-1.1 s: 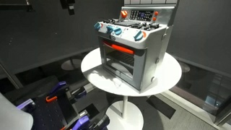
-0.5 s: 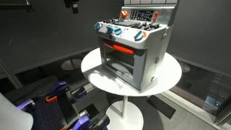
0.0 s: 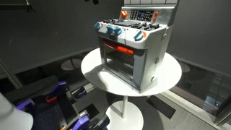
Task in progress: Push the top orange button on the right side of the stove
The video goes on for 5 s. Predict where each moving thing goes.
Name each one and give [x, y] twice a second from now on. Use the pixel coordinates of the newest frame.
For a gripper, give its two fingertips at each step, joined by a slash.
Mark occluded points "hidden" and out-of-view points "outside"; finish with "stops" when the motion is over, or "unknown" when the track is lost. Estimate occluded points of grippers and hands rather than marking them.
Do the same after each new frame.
black robot gripper: [87, 1]/[96, 4] outside [123, 1]/[135, 0] [139, 5]/[152, 4] [147, 10]/[160, 10] [151, 12]/[165, 13] [153, 13]/[166, 13] [154, 13]/[167, 14] [155, 14]/[168, 15] [153, 14]/[166, 15] [144, 11]/[155, 12]

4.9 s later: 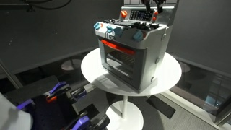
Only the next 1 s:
black robot gripper: [149, 12]/[160, 13] [131, 9]/[141, 11] [110, 3]/[119, 4]

